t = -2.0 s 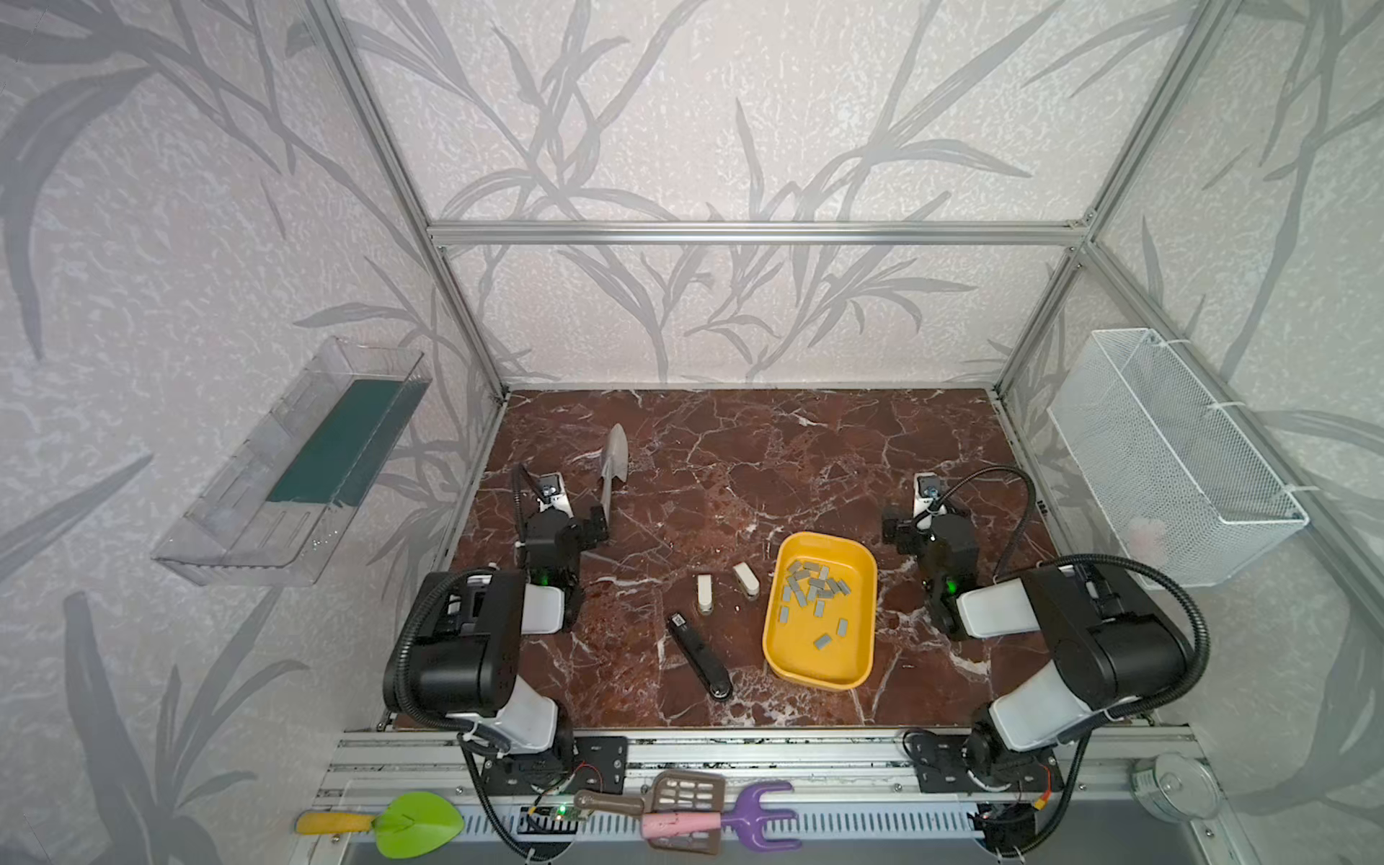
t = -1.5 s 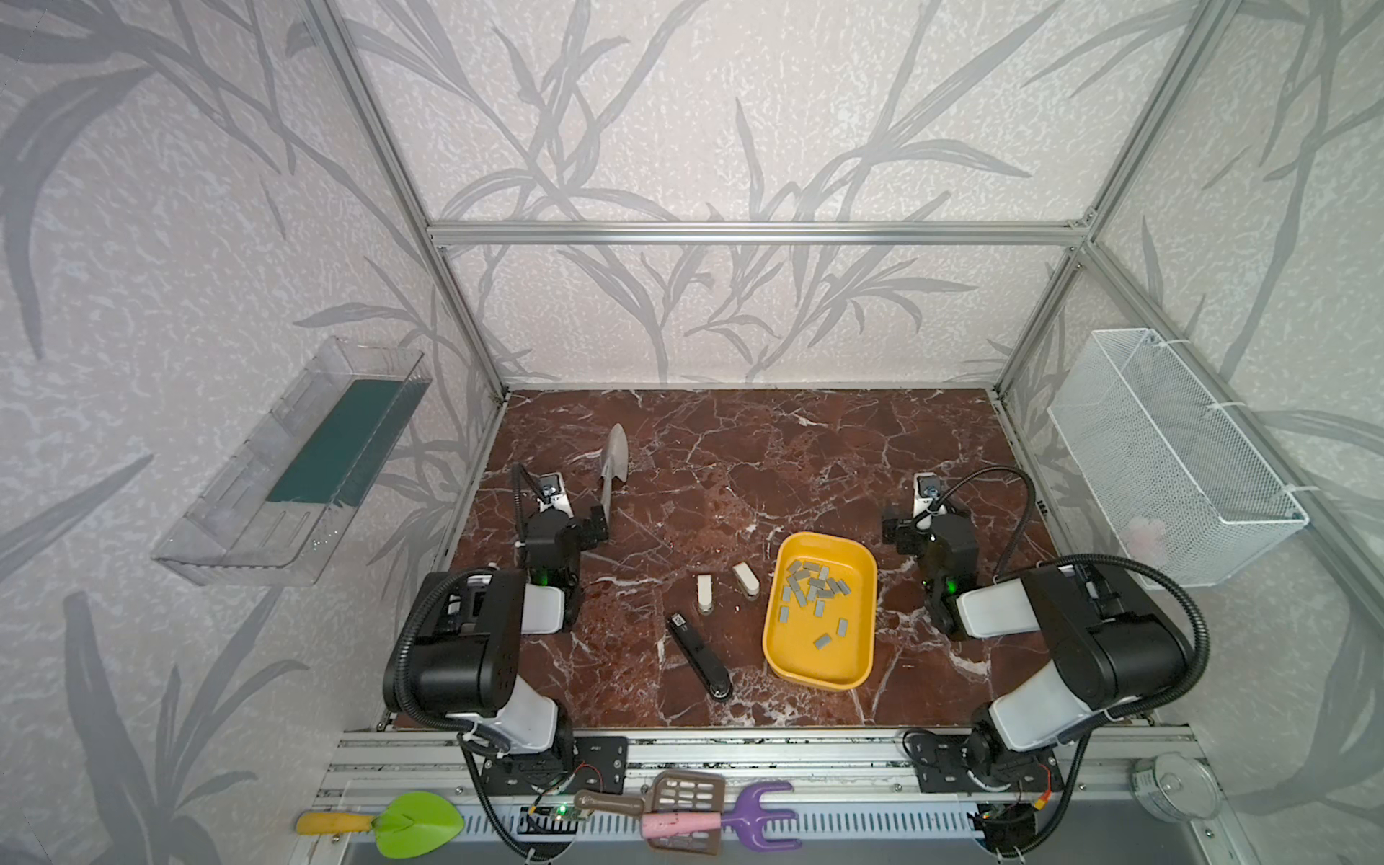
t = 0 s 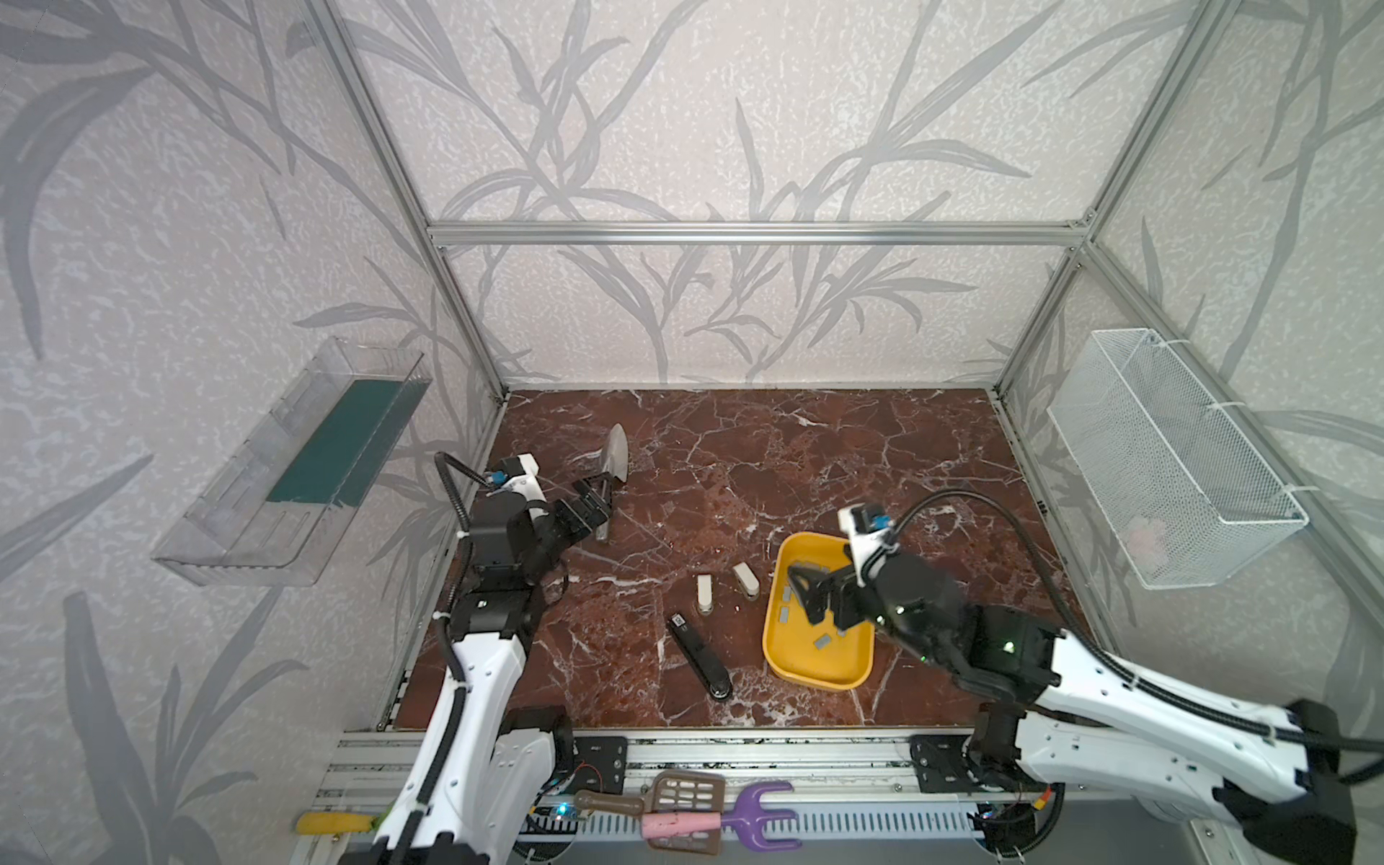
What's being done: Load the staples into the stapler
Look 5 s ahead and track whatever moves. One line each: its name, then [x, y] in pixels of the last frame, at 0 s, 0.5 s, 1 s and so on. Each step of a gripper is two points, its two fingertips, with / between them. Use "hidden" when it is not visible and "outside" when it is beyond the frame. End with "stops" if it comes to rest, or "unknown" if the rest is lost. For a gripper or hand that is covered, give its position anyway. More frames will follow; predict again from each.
yellow tray of staples: [820, 610] [820, 610] [823, 608] [840, 597] [854, 586] [862, 580] stops
robot's left gripper: [573, 500]/[611, 476] [607, 543]/[653, 544] [605, 519]/[651, 524] [617, 519]/[661, 526] [654, 481]/[694, 497] [696, 403]/[728, 444] [724, 445]/[730, 506] [743, 545]/[732, 587] [750, 560]/[733, 598] [756, 564]/[737, 596] [763, 579]/[748, 600]
robot's right gripper: [794, 565]/[845, 546] [757, 606]/[813, 587] [763, 620]/[819, 603] [793, 634]/[842, 620] [829, 612]/[857, 608] [822, 585]/[872, 580] [846, 491]/[903, 488] [860, 504]/[920, 503] stops

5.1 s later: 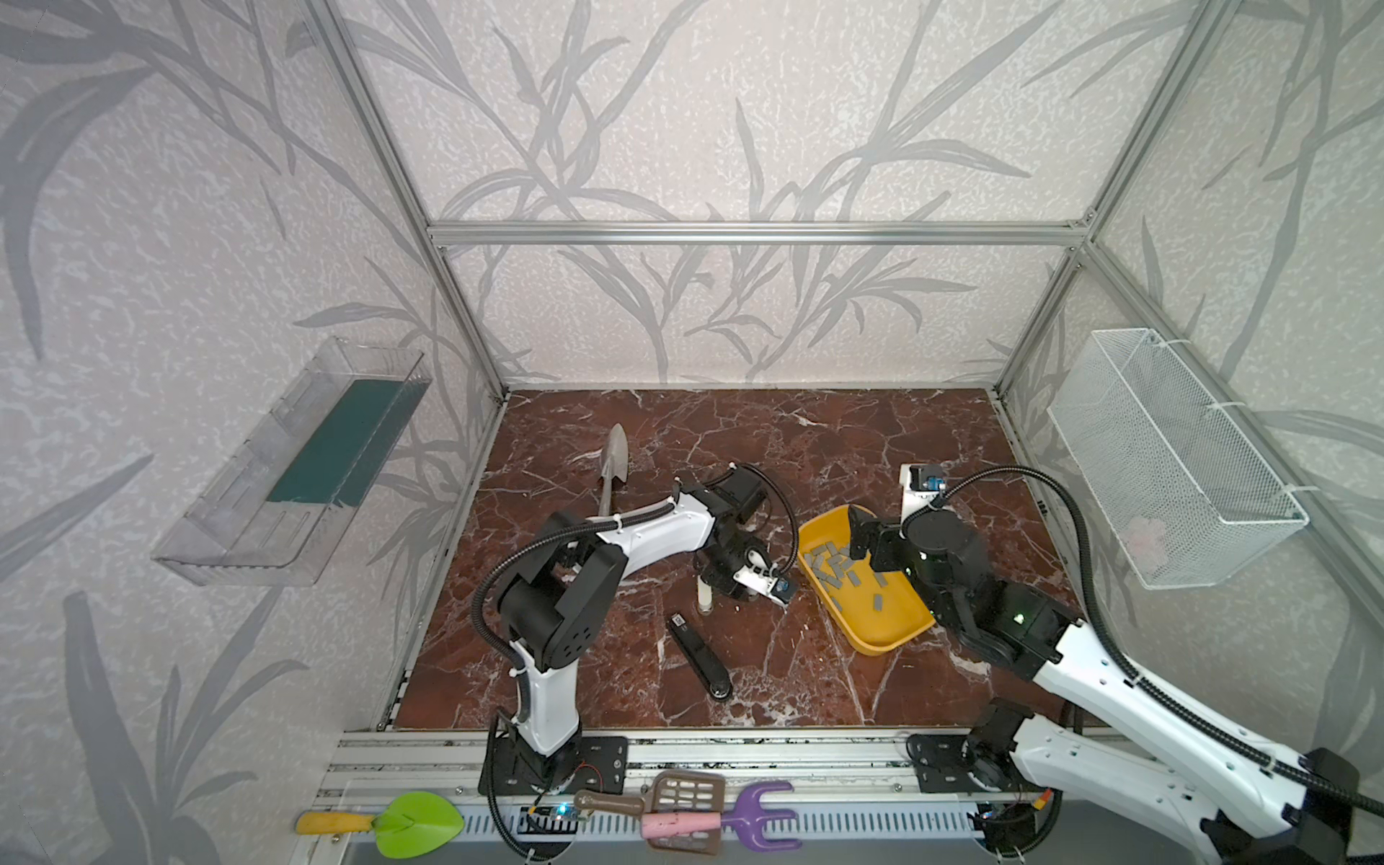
small white stapler: hidden hidden hidden hidden [758, 554] [769, 551] [769, 544] [765, 532] [760, 518] [764, 526] [769, 528]
robot's left gripper: [762, 578]/[747, 601] [759, 580]/[749, 595] [756, 585]/[748, 596] [759, 573]/[754, 583] [769, 553]/[769, 566] [784, 545]/[784, 558] [781, 542]/[782, 554] [773, 511]/[776, 524] [772, 507]/[775, 520] [779, 531]/[780, 544] [779, 531]/[781, 544]
robot's right gripper: [852, 508]/[910, 506] [852, 508]/[910, 506] [852, 508]/[910, 506] [856, 506]/[906, 505] [830, 522]/[855, 520] [796, 530]/[817, 525] [784, 534]/[802, 529] [780, 533]/[791, 530] [800, 523]/[809, 521] [807, 526]/[810, 524] [782, 535]/[784, 534]

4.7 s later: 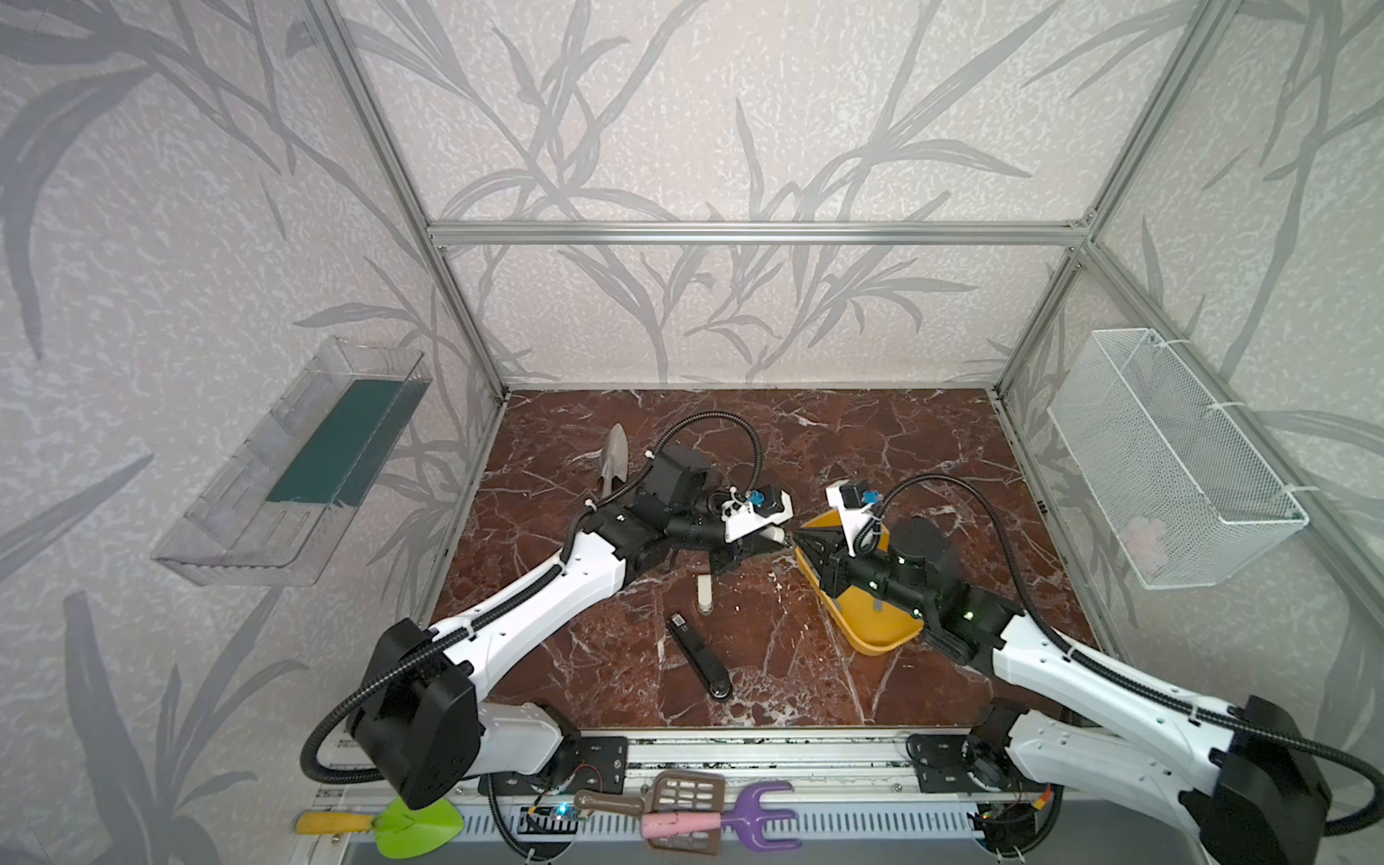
robot's left gripper: [780, 533]/[782, 546] [785, 527]/[787, 540] [790, 521]/[792, 535] [773, 508]/[777, 521] [778, 525]/[779, 538] [787, 536]/[786, 550] [796, 547]/[794, 561] [798, 549]/[795, 563] [798, 550]/[795, 564] [786, 519]/[787, 568] [685, 437]/[710, 474]
robot's right gripper: [794, 534]/[796, 532] [776, 541]/[777, 540] [766, 546]/[769, 544] [797, 533]/[832, 516] [781, 564]/[799, 533] [766, 580]/[778, 549] [765, 580]/[773, 558] [765, 580]/[774, 554] [764, 578]/[770, 557] [768, 560]/[775, 548] [742, 541]/[755, 534]

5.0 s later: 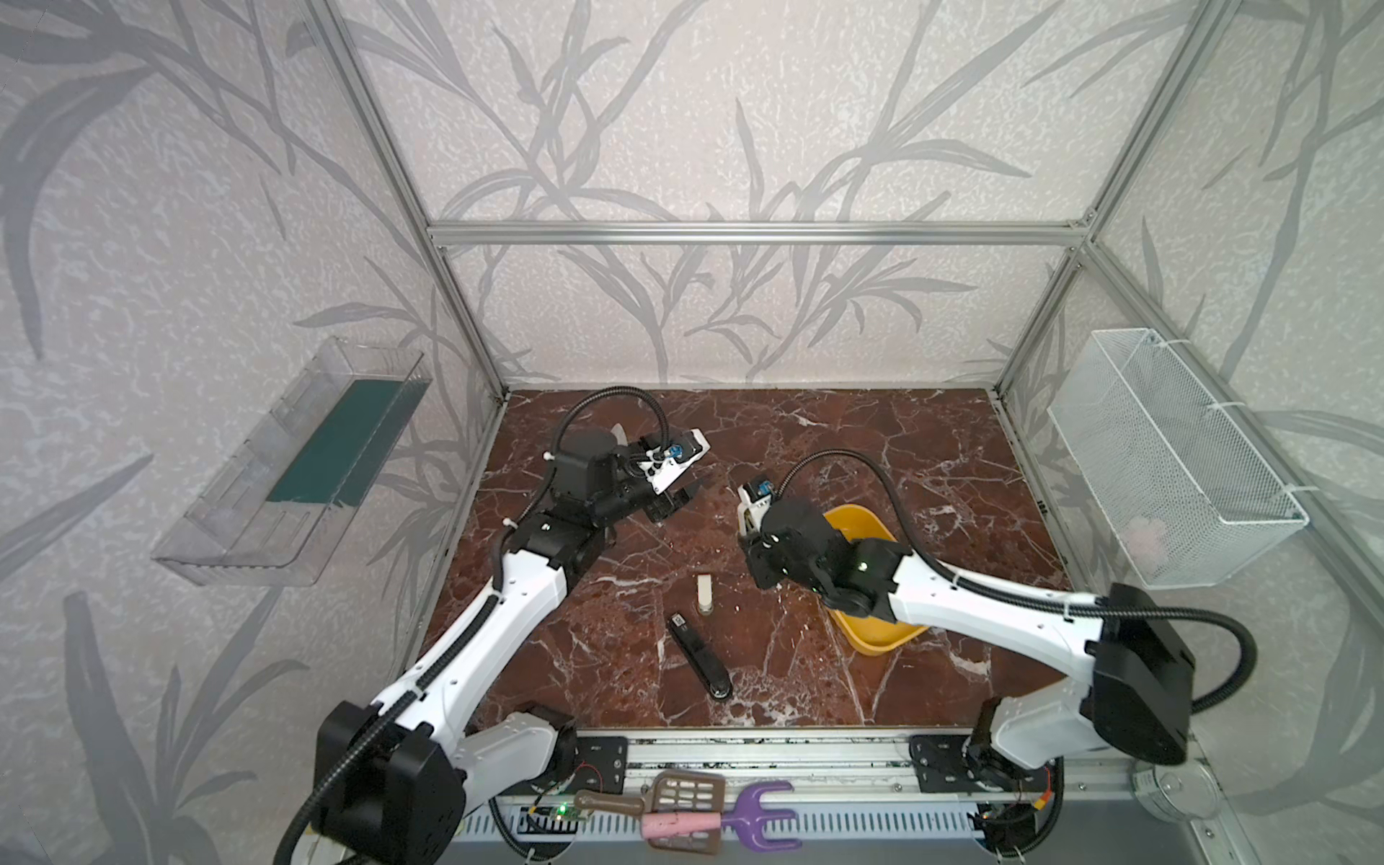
small white stapler: [746, 530] hidden hidden hidden hidden [765, 580] stops
robot's left gripper: [685, 440]/[707, 475] [681, 526]/[681, 556] [690, 552]/[677, 587] [700, 572]/[683, 602] [706, 572]/[689, 602] [711, 571]/[691, 596] [722, 591]/[704, 611] [736, 575]/[719, 599] [735, 580]/[720, 601] [731, 585]/[717, 606] [728, 591]/[720, 603]
robot's right gripper: [741, 542]/[755, 534] [761, 582]/[774, 575] [773, 581]/[786, 576] [757, 589]/[769, 583] [747, 595]/[772, 581] [756, 581]/[789, 562] [771, 568]/[809, 548] stops

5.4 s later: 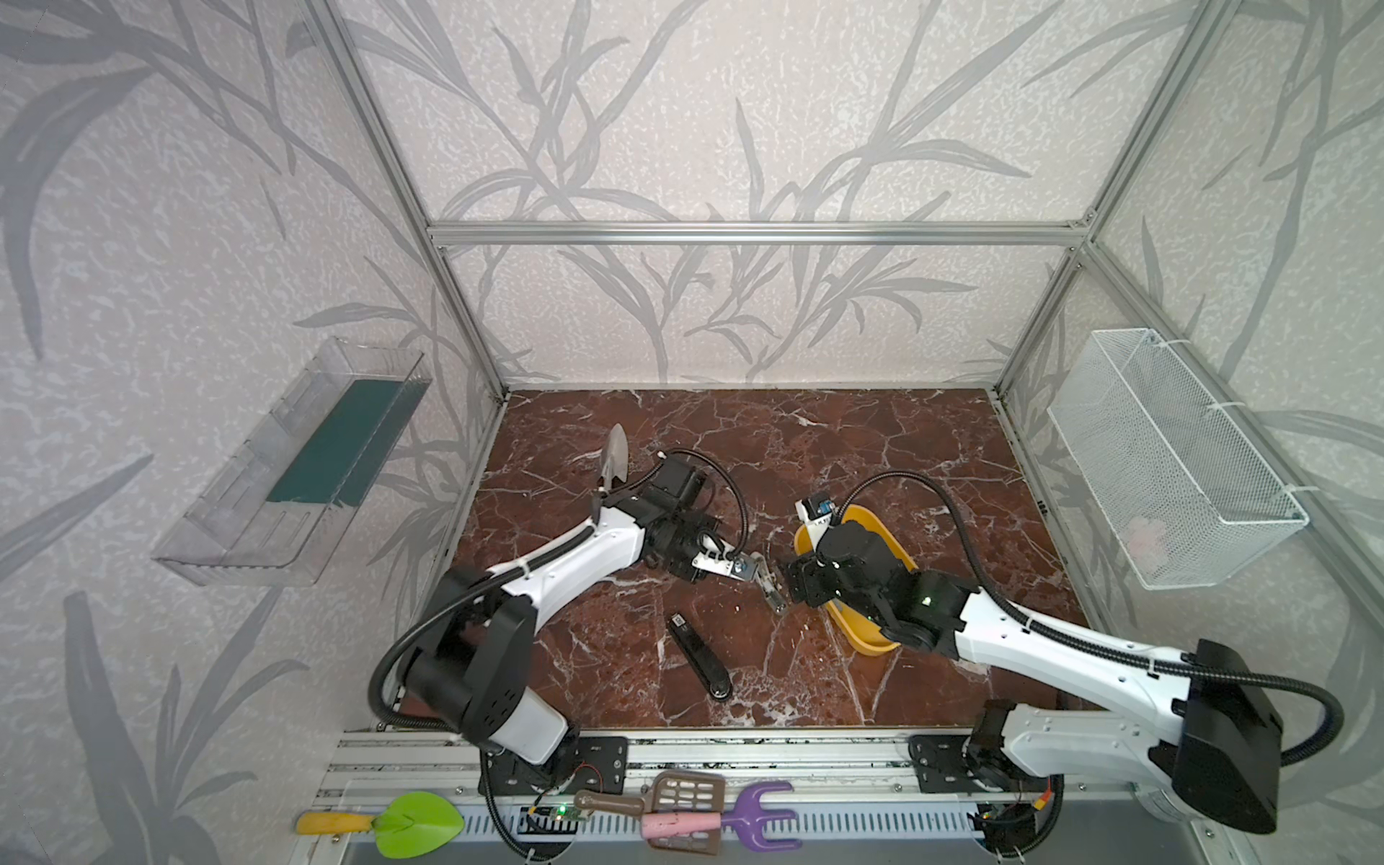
small white stapler: hidden [729, 562] [740, 559] [751, 564] [757, 561] [756, 559] [755, 562] [754, 566] [751, 563] [758, 556] [756, 552]
robot's left gripper: [727, 557]/[724, 566] [741, 551]/[737, 562] [757, 554]/[754, 566] [764, 562]/[760, 574] [763, 559]/[760, 571] [767, 554]/[765, 567] [770, 558]/[767, 571] [768, 567]/[764, 580] [764, 564]/[761, 577] [773, 553]/[771, 567] [762, 535]/[760, 549]
robot's right gripper: [778, 559]/[816, 541] [777, 565]/[811, 545] [769, 572]/[791, 554] [772, 571]/[792, 552] [770, 567]/[779, 560] [779, 562]/[795, 550] [785, 561]/[790, 556] [788, 564]/[794, 557] [766, 565]/[770, 561] [764, 572]/[767, 569] [779, 572]/[789, 561]

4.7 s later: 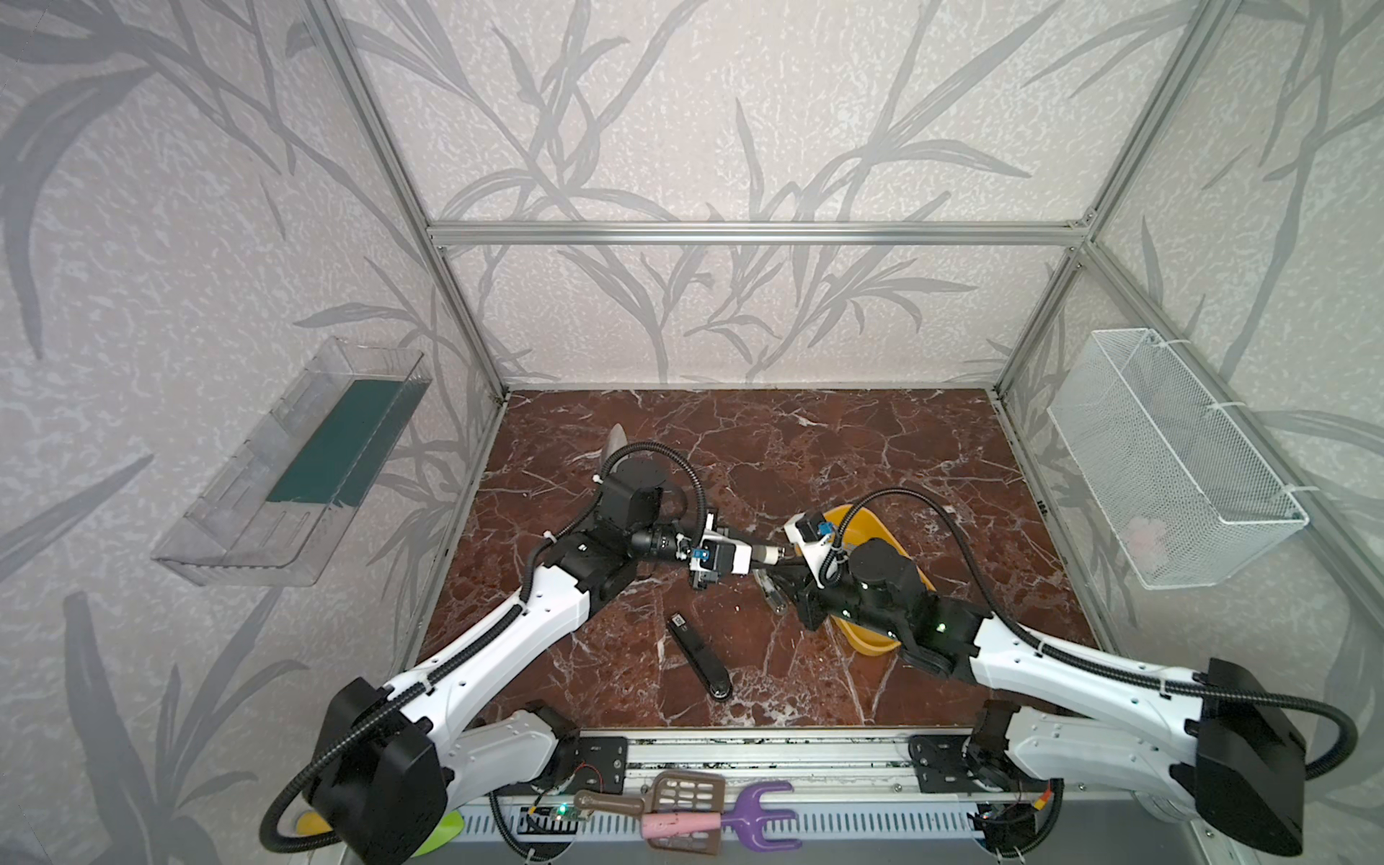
small white stapler: [761, 554] [757, 555] [768, 574] [773, 582] [766, 575] [732, 576] [720, 590] [723, 602] [728, 609] stops
robot's left gripper: [773, 548]/[771, 562] [772, 559]/[768, 573] [787, 583]/[782, 597] [788, 587]/[783, 600] [719, 473]/[729, 522] [672, 438]/[692, 478] [677, 443]/[694, 485] [690, 459]/[702, 502] [698, 473]/[703, 512] [710, 583]/[698, 614] [714, 629]/[696, 657]
robot's right gripper: [767, 571]/[771, 567] [774, 582]/[792, 559] [756, 613]/[773, 578] [759, 603]/[768, 584] [751, 589]/[761, 575] [717, 593]/[728, 583] [726, 615]/[736, 603] [727, 624]/[736, 612] [729, 629]/[757, 592] [808, 553]/[855, 530] [802, 553]/[849, 531]

